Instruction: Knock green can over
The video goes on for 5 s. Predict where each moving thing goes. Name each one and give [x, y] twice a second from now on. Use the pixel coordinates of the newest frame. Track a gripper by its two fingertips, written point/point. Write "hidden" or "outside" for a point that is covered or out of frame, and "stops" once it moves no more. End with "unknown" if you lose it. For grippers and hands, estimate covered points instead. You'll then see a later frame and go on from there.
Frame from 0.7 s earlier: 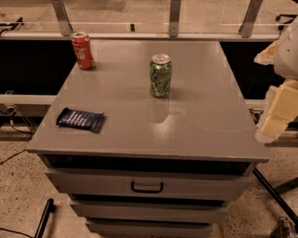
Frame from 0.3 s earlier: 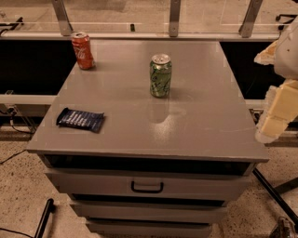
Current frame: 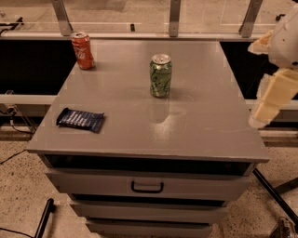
green soda can: [161, 76] [161, 76] [161, 76] [161, 76] [161, 76] [161, 76] [161, 76] [160, 76] [161, 75] [166, 70] [179, 60]
robot gripper: [254, 124]/[249, 49] [223, 95]/[224, 30] [197, 78]/[202, 22] [184, 80]/[186, 37] [177, 84]/[180, 47] [173, 90]/[176, 52] [166, 95]/[171, 55] [157, 88]/[161, 61] [154, 82]/[158, 61] [158, 76]/[161, 57] [171, 70]/[169, 52]

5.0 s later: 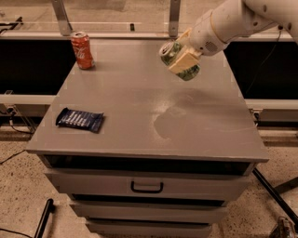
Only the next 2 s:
green soda can: [179, 60] [186, 70] [188, 75] [187, 77] [183, 78]
robot gripper: [171, 70]/[169, 52] [179, 81]/[177, 62] [183, 86]/[180, 66] [185, 91]/[180, 65] [188, 99]/[178, 55]

